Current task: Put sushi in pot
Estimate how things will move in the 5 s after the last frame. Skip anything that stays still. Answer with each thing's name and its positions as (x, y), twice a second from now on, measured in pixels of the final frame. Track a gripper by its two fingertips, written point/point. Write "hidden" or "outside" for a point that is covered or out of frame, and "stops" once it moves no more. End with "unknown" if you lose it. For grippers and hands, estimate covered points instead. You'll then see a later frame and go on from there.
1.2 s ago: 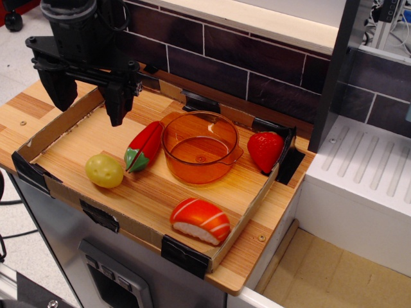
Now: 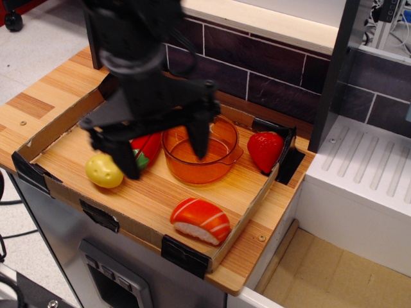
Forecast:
salmon sushi toy: (200, 221) (200, 221) (200, 221) (200, 221) (200, 223) (202, 200) (205, 148) (207, 123) (205, 132) (198, 145) (194, 153)
black robot gripper: (134, 178)/(200, 158) (174, 206)/(227, 176) (198, 227)/(241, 193) (195, 239)/(236, 205) (192, 245)/(227, 216) (194, 222)/(225, 196) (200, 170)/(228, 145) (204, 144)/(228, 122) (203, 151)/(225, 131) (197, 151)/(226, 127) (195, 135)/(229, 107)

